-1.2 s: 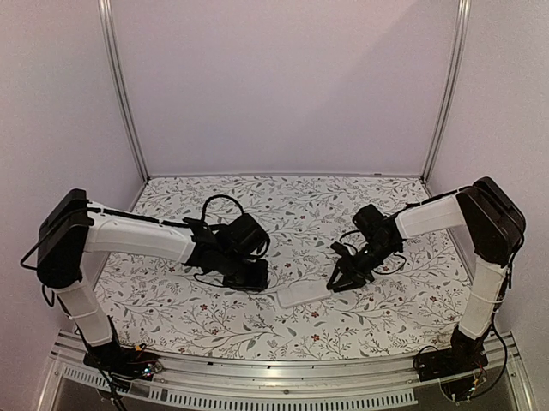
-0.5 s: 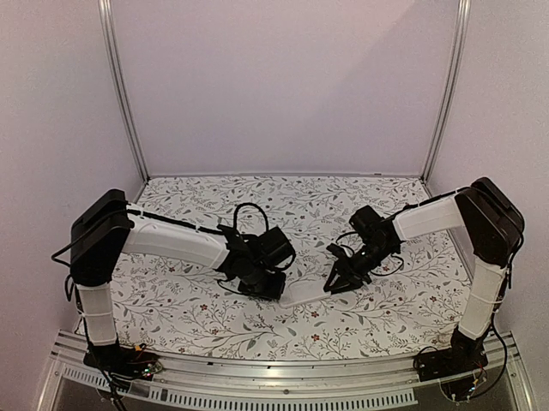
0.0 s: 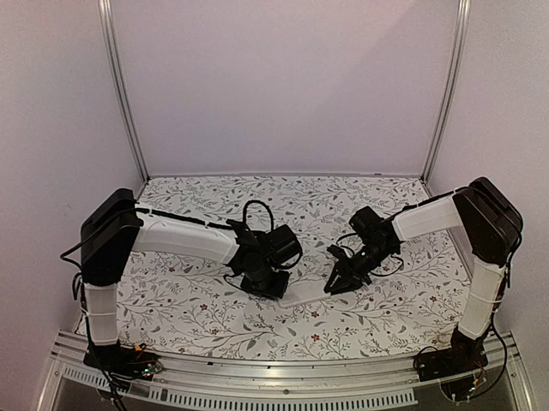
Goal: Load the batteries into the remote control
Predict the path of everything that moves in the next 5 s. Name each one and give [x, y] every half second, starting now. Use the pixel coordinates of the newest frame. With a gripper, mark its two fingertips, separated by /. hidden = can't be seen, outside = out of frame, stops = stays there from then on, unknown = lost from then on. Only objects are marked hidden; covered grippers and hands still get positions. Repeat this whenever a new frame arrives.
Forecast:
white remote control: [304, 294] [303, 295] [303, 296] [303, 296] [303, 295] [303, 292] [327, 241] [335, 230] [335, 228] [335, 224] [334, 223]
robot's left gripper: [274, 296]/[276, 296] [257, 283]/[275, 288] [283, 262]/[305, 278] [297, 282]/[313, 301] [297, 291]/[308, 305] [298, 286]/[308, 298] [324, 233]/[329, 247] [333, 224]/[335, 237] [334, 223]/[335, 236] [333, 219]/[334, 231] [333, 216]/[333, 226]
robot's right gripper: [325, 291]/[330, 293] [325, 284]/[334, 290] [338, 252]/[355, 262] [364, 225]/[386, 233] [373, 214]/[395, 221] [371, 213]/[390, 220] [370, 197]/[374, 198] [357, 203]/[347, 195] [346, 207]/[338, 201] [344, 208]/[335, 201] [341, 207]/[334, 201]

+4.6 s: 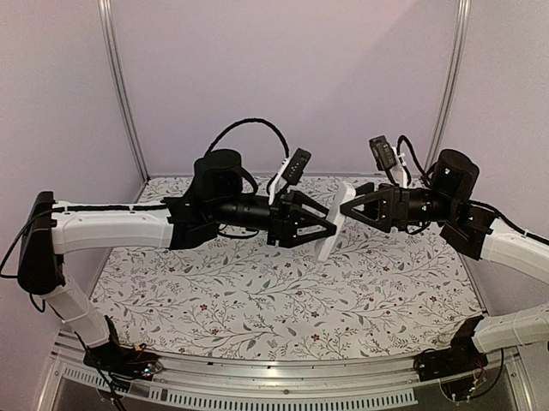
white remote control: [335, 222] [334, 224] [332, 237] [324, 249] [317, 255] [318, 260] [319, 261] [319, 261] [319, 261] [317, 262] [310, 264]
robot's left gripper: [333, 217]/[334, 228] [330, 214]/[332, 228] [265, 197]/[280, 204] [234, 216]/[257, 215] [226, 225]/[248, 223] [232, 229]/[252, 225] [233, 229]/[253, 225] [232, 225]/[254, 222] [231, 221]/[258, 222] [227, 220]/[255, 222] [227, 219]/[255, 220]
robot's right gripper: [342, 209]/[334, 203] [339, 208]/[334, 202] [324, 220]/[334, 218] [313, 238]/[330, 235] [303, 249]/[320, 243] [305, 256]/[322, 249] [299, 258]/[324, 249] [331, 236]/[360, 228] [338, 249]/[365, 236] [331, 263]/[357, 246] [324, 273]/[351, 258]

